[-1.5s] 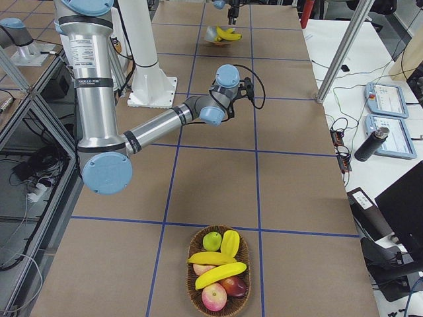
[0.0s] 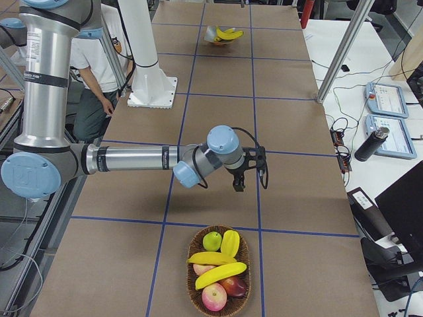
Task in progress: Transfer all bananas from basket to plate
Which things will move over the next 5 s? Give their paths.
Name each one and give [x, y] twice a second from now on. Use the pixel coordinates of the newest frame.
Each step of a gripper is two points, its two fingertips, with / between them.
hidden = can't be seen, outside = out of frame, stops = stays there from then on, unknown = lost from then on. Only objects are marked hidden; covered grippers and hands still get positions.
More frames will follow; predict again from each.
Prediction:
yellow banana: [211, 258] [211, 258] [211, 258] [211, 258] [211, 258] [211, 258] [213, 255] [223, 237] [239, 202] [257, 153] [254, 114]
robot's left gripper: [242, 8]/[246, 6] [246, 6]/[249, 5] [251, 2]/[252, 2] [251, 2]/[251, 3] [250, 2]/[251, 3] [249, 2]/[250, 3] [249, 2]/[250, 4] [249, 3]/[250, 4] [251, 3]/[252, 4] [256, 7]/[259, 6] [261, 14]/[265, 12]
robot's right gripper: [243, 163]/[243, 185] [226, 207]/[226, 231] [211, 230]/[211, 255] [200, 242]/[201, 268] [200, 246]/[200, 271] [198, 248]/[198, 270] [199, 253]/[199, 263] [205, 241]/[207, 251] [218, 209]/[221, 218] [245, 150]/[247, 158] [248, 99]/[250, 106]

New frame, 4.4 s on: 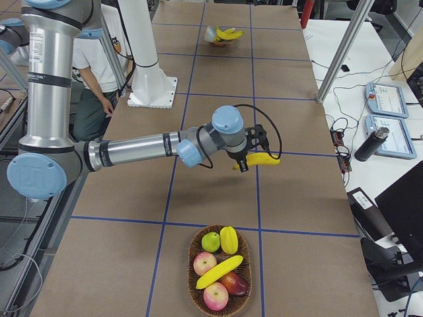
yellow banana: [257, 159] [254, 120] [252, 81] [248, 62] [246, 53] [245, 49] [245, 46] [245, 43] [246, 41] [243, 35] [236, 25]
robot's left gripper: [255, 6]/[258, 5] [261, 12]/[264, 10] [262, 25]/[267, 21] [254, 40]/[262, 36] [247, 47]/[256, 43] [248, 46]/[258, 42] [248, 47]/[258, 42] [250, 47]/[255, 44] [249, 47]/[254, 45] [251, 36]/[256, 35] [241, 26]/[245, 25]
robot's right gripper: [241, 160]/[244, 169] [250, 105]/[252, 112] [239, 75]/[240, 82] [234, 60]/[235, 67] [232, 51]/[233, 57] [230, 46]/[231, 53] [229, 42]/[229, 49] [231, 41]/[231, 48] [231, 40]/[233, 53] [233, 52]/[234, 69] [238, 69]/[238, 86]

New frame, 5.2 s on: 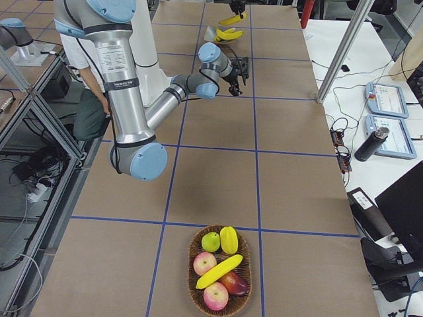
yellow banana: [233, 20] [225, 14] [219, 18] [218, 21] [217, 24] [216, 27] [221, 31] stops
robot's left gripper: [238, 19]/[241, 19] [230, 13]/[234, 13] [224, 15]/[228, 16] [223, 21]/[227, 22] [222, 25]/[226, 27] [221, 26]/[225, 28] [221, 27]/[225, 29] [219, 25]/[228, 29] [224, 25]/[232, 29] [239, 23]/[249, 25] [245, 23]/[255, 24]
robot's right gripper: [241, 75]/[241, 92] [246, 85]/[244, 102] [248, 93]/[246, 109] [250, 106]/[248, 122] [251, 107]/[249, 123] [251, 107]/[249, 123] [251, 106]/[249, 123] [252, 105]/[250, 122] [253, 111]/[250, 129] [245, 150]/[243, 169] [232, 199]/[235, 221]

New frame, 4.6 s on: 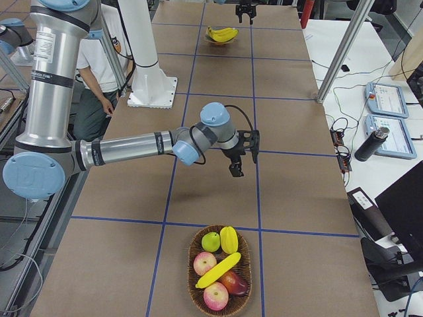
long yellow banana: [219, 270] [219, 270] [219, 270] [218, 271] [218, 271] [218, 271] [217, 271] [217, 271] [217, 271] [222, 257] [235, 224]
robot's right gripper: [243, 156]/[242, 175] [230, 204]/[234, 226] [233, 232]/[244, 255] [229, 242]/[243, 264] [221, 245]/[235, 263] [216, 253]/[231, 271] [212, 258]/[227, 276] [211, 261]/[224, 278] [210, 265]/[222, 280] [215, 266]/[222, 275] [229, 237]/[235, 245]

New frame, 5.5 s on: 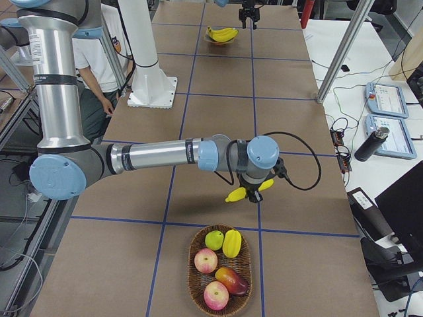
long yellow banana: [249, 190] [249, 121] [245, 99] [240, 82] [238, 70] [239, 67] [239, 63] [239, 59] [238, 53] [237, 47] [235, 41]
robot's left gripper: [244, 29]/[254, 30] [243, 34]/[252, 34] [245, 41]/[253, 39] [244, 52]/[253, 49] [242, 64]/[252, 60] [243, 66]/[252, 62] [244, 67]/[251, 64] [245, 66]/[250, 65] [242, 64]/[246, 62] [243, 53]/[247, 51] [241, 43]/[244, 43]
robot's right gripper: [242, 184]/[247, 193] [244, 116]/[246, 124] [236, 80]/[237, 87] [233, 68]/[234, 75] [232, 65]/[232, 73] [232, 63]/[232, 70] [231, 59]/[232, 67] [232, 57]/[232, 64] [234, 53]/[234, 68] [238, 66]/[238, 85] [240, 79]/[239, 97]

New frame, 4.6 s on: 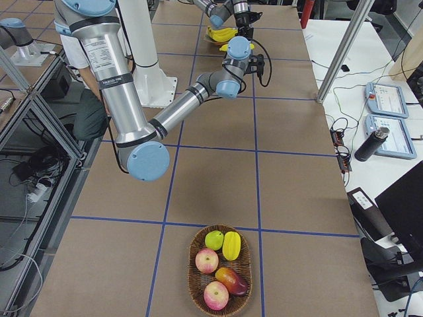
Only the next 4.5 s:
long yellow banana: [237, 46] [234, 41] [232, 35] [228, 35] [224, 35] stops
robot's left gripper: [244, 51]/[247, 50] [240, 43]/[243, 43] [238, 36]/[241, 37] [235, 35]/[238, 38] [232, 35]/[234, 38] [230, 34]/[232, 37] [230, 33]/[232, 37] [229, 32]/[233, 38] [230, 26]/[235, 35] [236, 12]/[239, 19]
robot's right gripper: [238, 68]/[238, 87] [240, 80]/[239, 98] [242, 85]/[240, 103] [242, 87]/[240, 106] [242, 87]/[240, 105] [242, 87]/[240, 105] [242, 87]/[240, 105] [242, 86]/[240, 105] [243, 88]/[241, 106] [251, 116]/[249, 135]

